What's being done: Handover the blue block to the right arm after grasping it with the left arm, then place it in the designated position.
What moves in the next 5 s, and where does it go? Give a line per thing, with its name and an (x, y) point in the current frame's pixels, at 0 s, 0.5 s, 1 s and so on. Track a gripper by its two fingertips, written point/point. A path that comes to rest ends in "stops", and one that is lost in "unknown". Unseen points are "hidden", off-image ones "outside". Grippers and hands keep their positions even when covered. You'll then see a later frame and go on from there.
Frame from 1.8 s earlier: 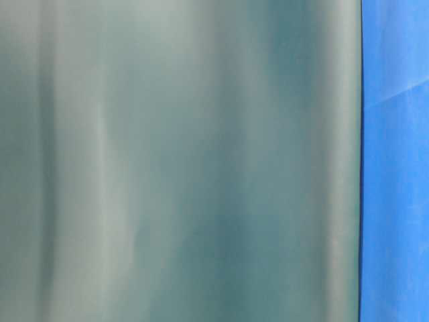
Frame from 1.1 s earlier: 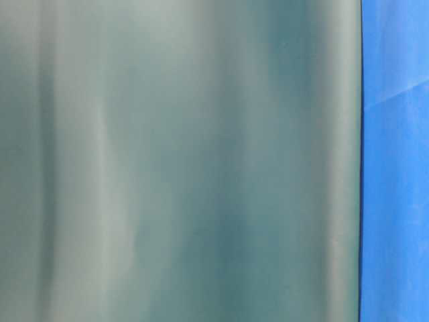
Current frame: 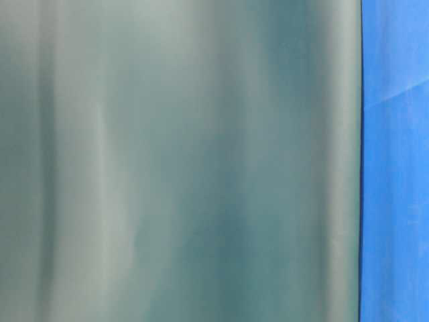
left gripper: outside (129, 174)/(150, 171) (159, 155)/(175, 157) (239, 156)/(242, 160) (278, 165)/(276, 168) (284, 167)/(282, 171) (290, 169)/(288, 174) (290, 169)/(289, 174) (310, 170)/(309, 174) (365, 169)/(362, 174) outside

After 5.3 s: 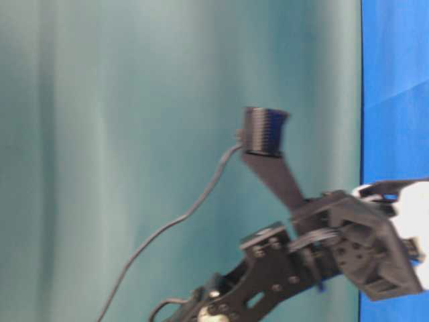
blue block: hidden hidden hidden (409, 205) (277, 217) (189, 230) (176, 232) (175, 232) (158, 234) (138, 236) (126, 238)
left gripper: outside outside outside outside (278, 217)/(276, 213) (218, 227)/(220, 221) (203, 229)/(206, 223) (203, 228)/(206, 223) (180, 225)/(187, 219) (152, 220)/(165, 214) (135, 219)/(151, 212)

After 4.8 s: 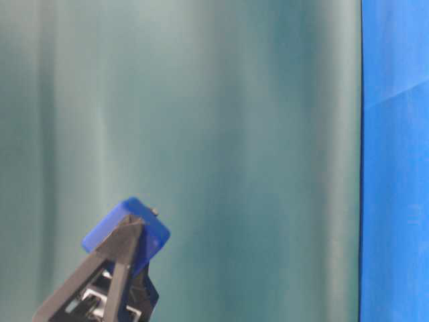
blue block: (126, 237) (125, 239) (124, 242) (123, 245) (123, 245) (123, 245) (123, 245) (123, 245) (123, 245) (115, 243) (116, 243)
left gripper: (136, 218)/(151, 211) (133, 220)/(150, 213) (129, 222)/(148, 215) (125, 224)/(147, 217) (125, 224)/(147, 217) (125, 224)/(147, 217) (125, 224)/(147, 217) (125, 224)/(147, 217) (125, 224)/(147, 217) (124, 225)/(145, 217) (128, 225)/(148, 218)
right gripper: outside outside outside outside outside outside outside (85, 108)/(156, 91) (82, 202)/(154, 190) (82, 264)/(157, 257) (87, 273)/(163, 267)

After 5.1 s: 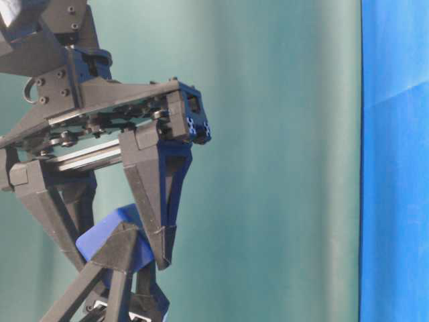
blue block: (117, 243) (116, 243) (133, 243) (131, 240) (102, 138) (98, 104) (96, 78) (103, 77) (102, 72) (104, 67) (110, 64)
left gripper: (129, 225)/(148, 218) (129, 225)/(148, 218) (103, 226)/(135, 213) (99, 227)/(133, 214) (93, 241)/(128, 225) (92, 243)/(127, 225) (90, 243)/(126, 225) stops
right gripper: (88, 273)/(164, 267) (88, 273)/(164, 268) (105, 271)/(178, 264) (103, 268)/(176, 260) (85, 177)/(142, 160) (80, 145)/(136, 127) (79, 120)/(131, 100) (91, 120)/(124, 99) (103, 115)/(105, 98) (112, 110)/(99, 95) (119, 107)/(105, 92)

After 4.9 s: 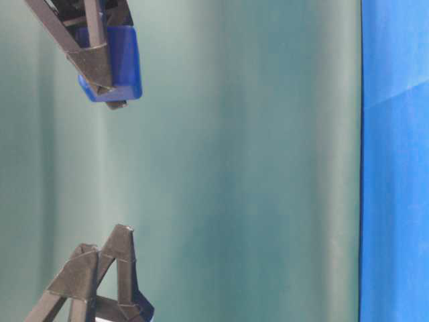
blue block: (109, 64) (111, 64) (111, 64) (117, 62) (148, 40) (180, 18) (185, 13) (228, 36) (350, 106) (419, 169) hidden
left gripper: (88, 246)/(124, 226) (88, 246)/(124, 226) (88, 246)/(124, 226) (88, 246)/(124, 226) (87, 245)/(123, 226) (86, 245)/(122, 225) (86, 245)/(121, 225) (85, 245)/(121, 225) (76, 241)/(115, 223) (79, 240)/(116, 222) (81, 239)/(117, 222)
right gripper: (119, 107)/(105, 92) (119, 107)/(105, 92) (120, 106)/(106, 92) (126, 104)/(114, 91) (159, 78)/(151, 62) (191, 52)/(187, 33) (197, 47)/(194, 27) (240, 73)/(245, 59) (353, 142)/(371, 134) outside outside

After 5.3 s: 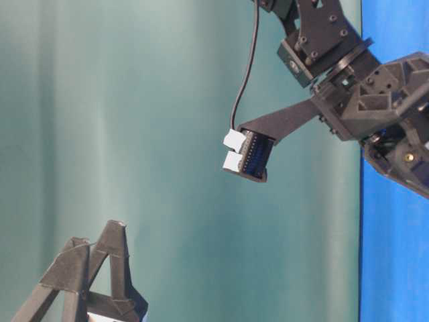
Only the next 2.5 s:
left gripper: (81, 239)/(117, 221) (81, 239)/(117, 221) (81, 239)/(117, 221) (81, 239)/(117, 221) (77, 238)/(114, 220) (73, 237)/(110, 219)
right gripper: outside outside outside outside (282, 149)/(291, 146) (185, 100)/(191, 96)

